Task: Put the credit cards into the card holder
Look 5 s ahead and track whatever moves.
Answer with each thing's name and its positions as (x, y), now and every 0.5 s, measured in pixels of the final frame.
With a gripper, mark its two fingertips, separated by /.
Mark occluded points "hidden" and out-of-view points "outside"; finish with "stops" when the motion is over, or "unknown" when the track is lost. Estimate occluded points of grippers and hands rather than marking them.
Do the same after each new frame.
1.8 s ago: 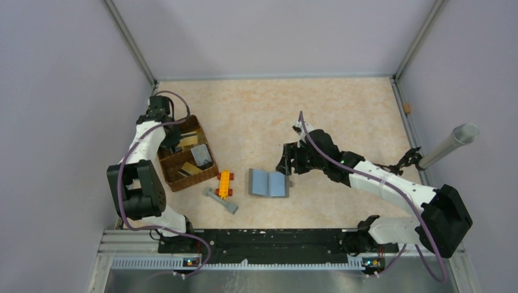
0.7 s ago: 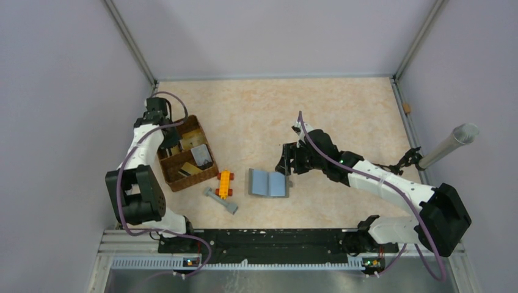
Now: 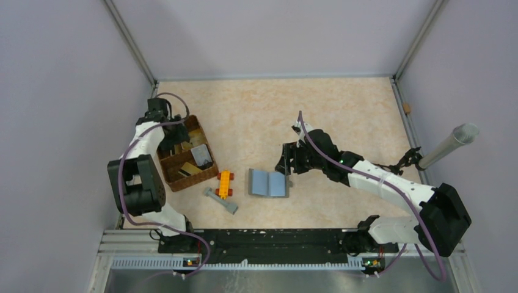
gold credit card: (185, 140) (186, 140) (184, 142) (182, 142) (179, 143) (177, 142) (190, 140) (252, 167) (265, 178) (273, 180) (275, 180)
robot's left gripper: (175, 147)/(188, 141) (176, 149)/(183, 145) (175, 145)/(179, 143) (174, 144)/(176, 143) (173, 142)/(173, 142) (169, 138)/(169, 138) (190, 131)/(190, 131) (253, 161)/(253, 161) (257, 174)/(257, 174) (246, 167)/(262, 169) (245, 181)/(259, 178)
robot's right gripper: (276, 168)/(289, 164) (276, 168)/(289, 164) (276, 168)/(289, 164) (276, 168)/(289, 164) (276, 168)/(288, 165) (276, 168)/(288, 165) (276, 162)/(291, 155) (276, 163)/(279, 150) (262, 181)/(261, 179) (274, 180)/(274, 180) (276, 177)/(276, 177)

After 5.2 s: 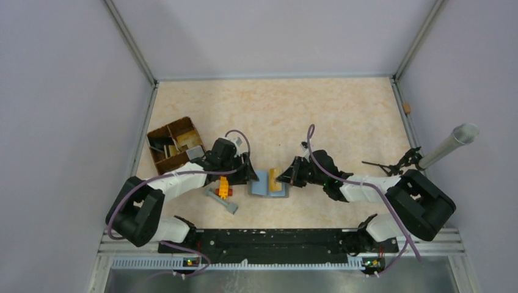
gold credit card: (274, 180) (273, 182) (272, 183) (270, 184) (269, 185) (268, 184) (263, 183) (263, 183) (262, 184) (258, 186) (256, 188)
robot's right gripper: (277, 179)/(277, 179) (275, 181)/(275, 181) (274, 184)/(274, 184) (272, 185)/(272, 185) (270, 185)/(270, 185) (270, 183)/(270, 183) (266, 183)/(266, 183) (263, 181)/(267, 182) (265, 180)/(269, 180) (261, 182)/(264, 182) (261, 183)/(262, 184)

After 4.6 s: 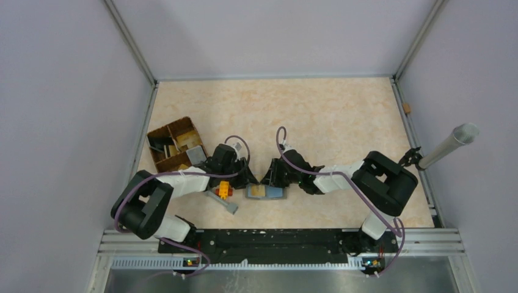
robot's left gripper: (255, 185)/(259, 184) (252, 187)/(258, 184) (236, 174)/(255, 170) (183, 148)/(204, 139) (161, 153)/(180, 144) (164, 153)/(178, 147) (164, 150)/(175, 145) (166, 148)/(173, 145) (168, 147)/(172, 145) (171, 144)/(172, 143) (171, 141)/(171, 141)
robot's right gripper: (260, 183)/(263, 183) (261, 182)/(263, 183) (272, 169)/(282, 170) (275, 171)/(289, 168) (281, 165)/(294, 163) (282, 167)/(294, 166) (281, 167)/(293, 166) stops

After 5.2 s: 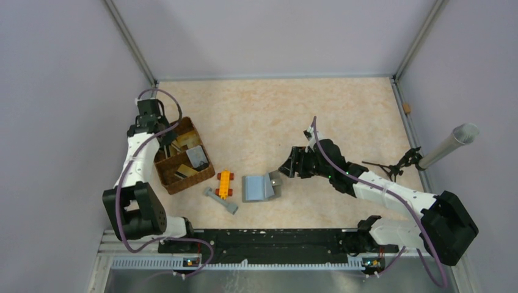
robot's left gripper: (170, 140)/(170, 140) (168, 134)/(168, 134) (172, 127)/(172, 127) (170, 141)/(178, 136) (168, 149)/(177, 144) (169, 149)/(176, 145) (169, 147)/(174, 144) (172, 145)/(173, 144) (170, 142)/(170, 142) (166, 133)/(166, 133) (165, 129)/(165, 129)

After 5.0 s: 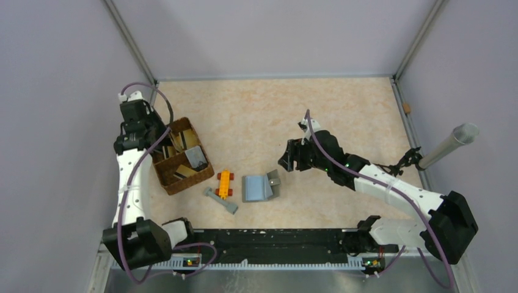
robot's left gripper: (166, 129)/(166, 129) (167, 141)/(170, 139) (167, 148)/(172, 145) (171, 138)/(171, 138) (175, 141)/(175, 141) (174, 141)/(174, 141) (170, 141)/(170, 141) (171, 145)/(175, 143) (173, 148)/(178, 145) (172, 145)/(174, 144) (172, 141)/(172, 141)

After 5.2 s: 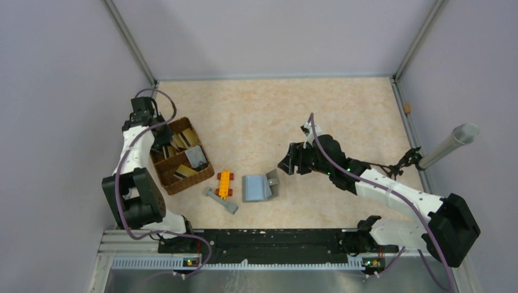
gold credit card: (176, 142) (175, 141) (168, 134) (188, 133) (233, 148) (255, 168) (263, 170) (264, 172) (264, 176) (269, 183) (272, 187)
robot's left gripper: (171, 139)/(171, 139) (168, 136)/(168, 136) (165, 128)/(165, 128) (184, 128)/(184, 128) (231, 144)/(231, 144) (252, 165)/(252, 165) (254, 163)/(257, 166) (237, 173)/(252, 170) (238, 179)/(251, 174) (243, 187)/(256, 182) (246, 187)/(257, 184)
robot's right gripper: (279, 164)/(291, 162) (279, 164)/(291, 162) (279, 161)/(291, 158) (277, 153)/(288, 148) (269, 162)/(275, 151) (265, 171)/(268, 161) (259, 171)/(259, 171) (265, 176)/(265, 176) (259, 179)/(259, 179) (268, 184)/(268, 184) (268, 189)/(268, 189)

